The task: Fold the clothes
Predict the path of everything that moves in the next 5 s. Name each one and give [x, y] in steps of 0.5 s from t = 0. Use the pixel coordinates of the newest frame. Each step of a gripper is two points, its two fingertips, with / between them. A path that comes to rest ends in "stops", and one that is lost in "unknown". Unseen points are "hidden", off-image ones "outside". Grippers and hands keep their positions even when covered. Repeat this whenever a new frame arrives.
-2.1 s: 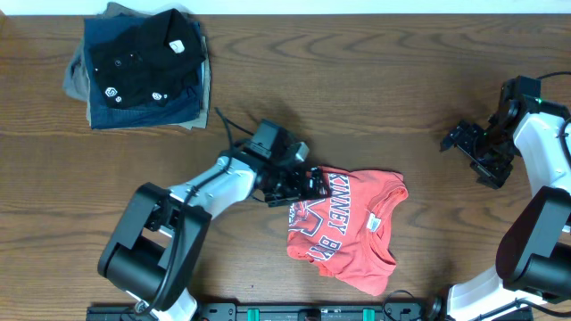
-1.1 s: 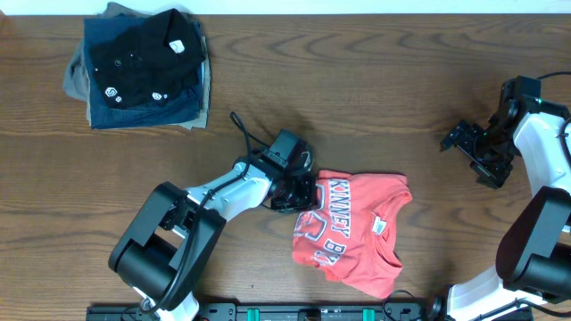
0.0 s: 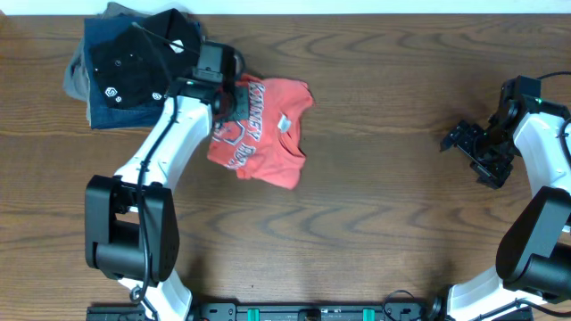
red printed T-shirt: [260, 130] [247, 99] [236, 68] [212, 57] [188, 47] [172, 45] [161, 48] [155, 49] [154, 49] [151, 50] [149, 50]
robot's left gripper: [232, 106]/[236, 106] [226, 77]/[230, 77] [210, 39]/[215, 39] [171, 19]/[176, 19] [151, 13]/[155, 12] [115, 16]/[119, 14] [89, 41]/[97, 37] [67, 69]/[81, 62] [82, 27]/[98, 19] [112, 65]/[128, 58] [97, 86]/[113, 78]

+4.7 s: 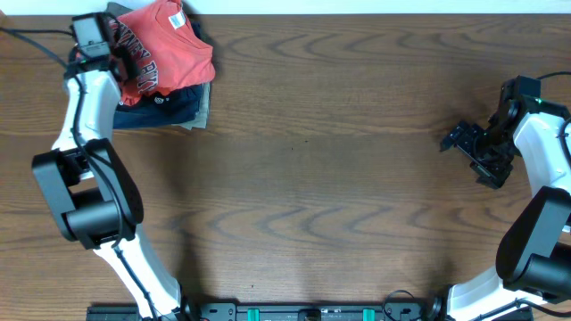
robot's left gripper: [101, 74]/[117, 66] [97, 75]/[114, 66] [126, 112]/[150, 100] [189, 171]/[212, 165] [188, 197]/[232, 190] [187, 197]/[231, 194] [196, 199]/[237, 206] [181, 188]/[225, 197] [163, 177]/[210, 182] [158, 178]/[206, 181] [158, 178]/[206, 181]

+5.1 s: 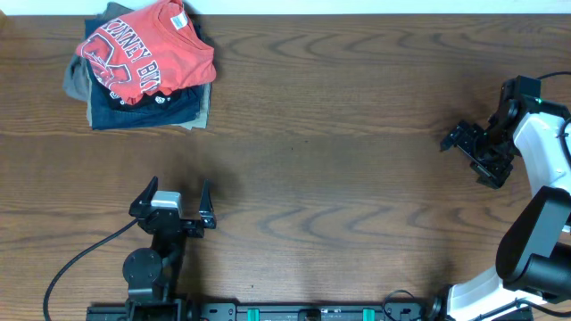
robot's right gripper: [444, 150]/[477, 179] [444, 150]/[477, 179] [444, 150]/[477, 179] [429, 125]/[469, 150] [402, 140]/[448, 149] [379, 186]/[412, 181] [387, 190]/[428, 178] [408, 183]/[457, 175] stops

